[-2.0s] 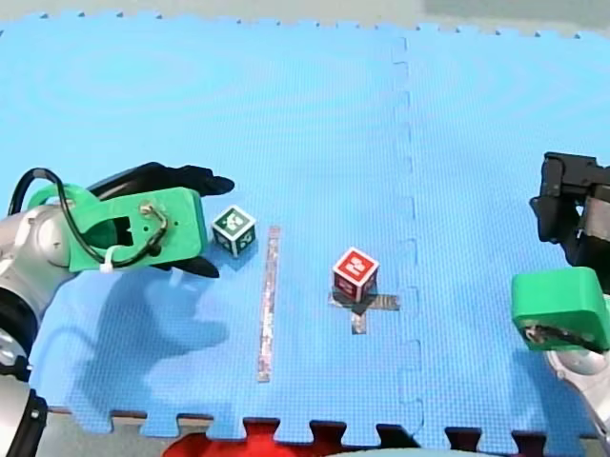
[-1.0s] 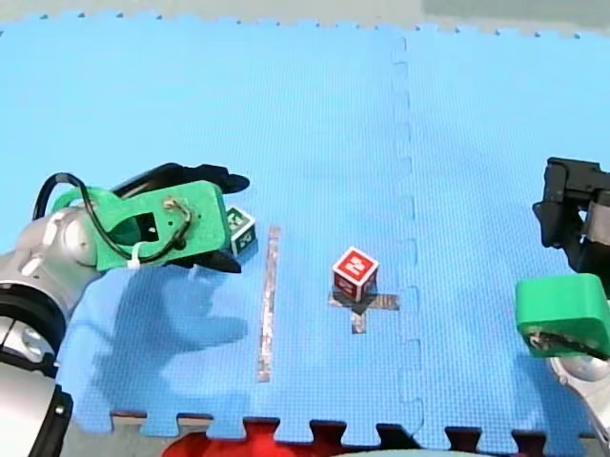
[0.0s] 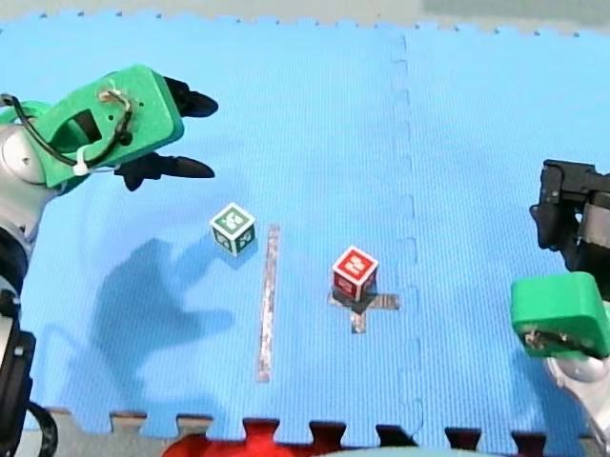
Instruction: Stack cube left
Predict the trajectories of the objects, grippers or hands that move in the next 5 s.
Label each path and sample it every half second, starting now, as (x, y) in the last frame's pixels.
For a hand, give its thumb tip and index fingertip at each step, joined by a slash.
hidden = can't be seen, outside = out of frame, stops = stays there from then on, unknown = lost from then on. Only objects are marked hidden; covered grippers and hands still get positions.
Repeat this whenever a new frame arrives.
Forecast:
left robot hand: (213, 174)/(217, 107) (201, 177)/(202, 101) (190, 180)/(193, 95) (203, 179)/(206, 98) (223, 177)/(222, 104) (223, 184)/(226, 113) (217, 196)/(221, 122) (213, 202)/(217, 127) (215, 192)/(225, 110) (210, 209)/(218, 122) (212, 224)/(223, 132)
right robot hand: (532, 208)/(545, 247) (532, 207)/(545, 246) (531, 210)/(544, 248) (532, 209)/(545, 248) (533, 212)/(547, 250) (533, 214)/(548, 252) (535, 212)/(549, 251) (535, 205)/(550, 244) (537, 194)/(554, 231) (539, 190)/(556, 228) (542, 190)/(560, 228)

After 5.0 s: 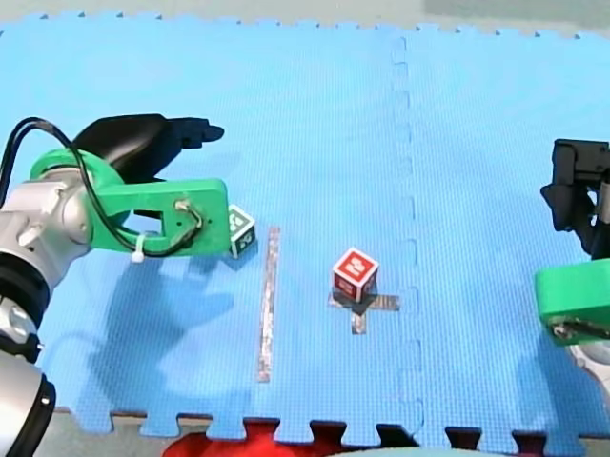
left robot hand: (212, 224)/(223, 132) (210, 248)/(227, 155) (205, 254)/(219, 162) (205, 261)/(214, 172) (212, 261)/(221, 172) (221, 265)/(228, 178) (224, 270)/(232, 185) (227, 274)/(238, 190) (232, 276)/(243, 194) (233, 272)/(242, 196) (234, 268)/(241, 198)
right robot hand: (542, 190)/(560, 228) (539, 189)/(557, 226) (535, 191)/(554, 228) (536, 195)/(555, 232) (540, 195)/(557, 233) (540, 198)/(557, 237) (540, 200)/(556, 240) (540, 203)/(557, 242) (540, 204)/(557, 244) stops

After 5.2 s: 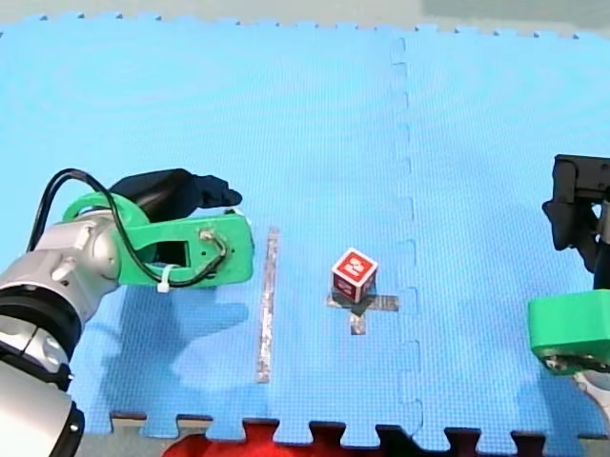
green cube with white markers: (231, 232) hidden hidden hidden hidden (224, 268) stops
left robot hand: (234, 267)/(241, 199) (229, 266)/(241, 232) (225, 264)/(240, 241) (226, 261)/(240, 240) (251, 223)/(265, 206) (279, 174)/(294, 162) (267, 175)/(284, 118) (233, 217)/(249, 108) (220, 246)/(233, 146) (218, 264)/(231, 179) (215, 279)/(232, 196)
right robot hand: (544, 207)/(559, 248) (545, 209)/(560, 251) (543, 209)/(559, 251) (541, 209)/(557, 251) (538, 211)/(554, 251) (534, 214)/(551, 254) (533, 217)/(549, 256) (536, 216)/(552, 255) (538, 215)/(555, 254) (540, 212)/(557, 252) (542, 209)/(558, 250)

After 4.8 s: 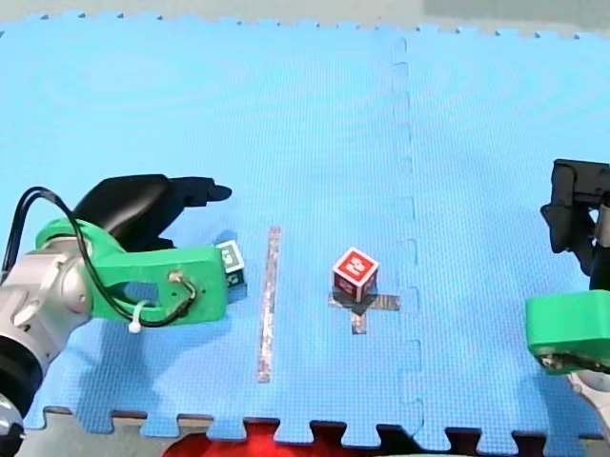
green cube with white markers: (224, 268) (224, 268) (224, 266) (224, 264) (224, 264) (224, 264) (224, 264) (224, 264) (222, 267) (221, 263) (238, 228)
left robot hand: (214, 275)/(231, 193) (216, 283)/(234, 199) (213, 280)/(234, 192) (213, 279)/(234, 189) (218, 279)/(237, 182) (222, 280)/(236, 187) (224, 284)/(240, 211) (223, 286)/(243, 238) (221, 288)/(245, 257) (216, 285)/(247, 250) (241, 257)/(267, 212)
right robot hand: (541, 209)/(558, 250) (542, 208)/(558, 249) (541, 208)/(558, 249) (542, 209)/(558, 251) (542, 208)/(558, 250) (545, 205)/(560, 248) (549, 202)/(563, 244) (553, 196)/(567, 238) (557, 191)/(571, 234) (554, 192)/(568, 235) (550, 200)/(563, 243)

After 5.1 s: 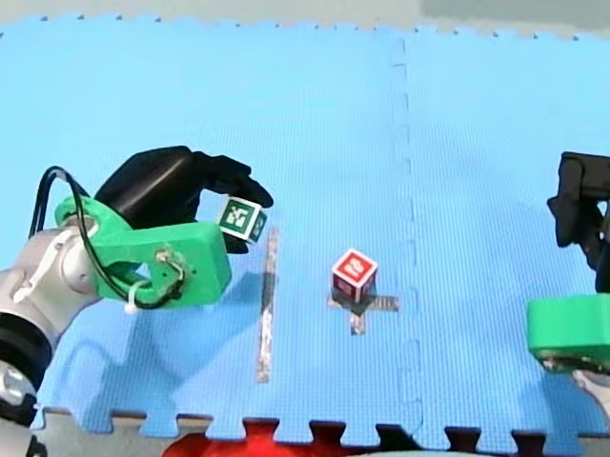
green cube with white markers: (242, 220) (257, 174) (295, 173) (343, 189) (363, 196) (363, 210) (358, 227) (353, 237) (351, 241) (347, 252) (351, 255)
left robot hand: (247, 250)/(272, 203) (264, 206)/(290, 155) (299, 205)/(328, 156) (343, 220)/(378, 176) (361, 226)/(398, 186) (363, 239)/(399, 201) (358, 254)/(394, 217) (354, 265)/(388, 229) (352, 268)/(385, 231) (343, 277)/(381, 242) (345, 280)/(384, 246)
right robot hand: (549, 202)/(562, 245) (547, 202)/(561, 245) (544, 202)/(558, 244) (542, 195)/(555, 237) (542, 187)/(553, 229) (541, 182)/(552, 224) (541, 181)/(553, 223) (543, 182)/(554, 224) (541, 180)/(552, 222) (539, 180)/(549, 223) (535, 183)/(545, 226)

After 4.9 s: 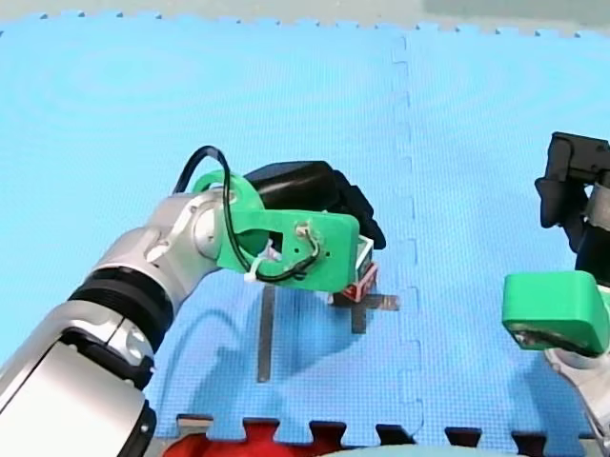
green cube with white markers: (350, 255) (356, 254) (359, 253) (360, 253) (356, 247) (356, 239) (353, 241) (349, 247) (351, 252) (353, 257) (352, 259)
left robot hand: (344, 280)/(383, 247) (349, 279)/(391, 246) (351, 278)/(394, 242) (352, 278)/(395, 242) (349, 272)/(390, 236) (348, 266)/(388, 227) (350, 267)/(385, 232) (351, 273)/(381, 240) (352, 278)/(382, 245) (353, 282)/(384, 250) (350, 284)/(383, 252)
right robot hand: (536, 183)/(546, 226) (530, 184)/(539, 227) (526, 188)/(536, 230) (523, 192)/(533, 234) (527, 195)/(538, 237) (530, 197)/(540, 239) (531, 193)/(540, 236) (529, 191)/(539, 234) (525, 190)/(535, 233) stops

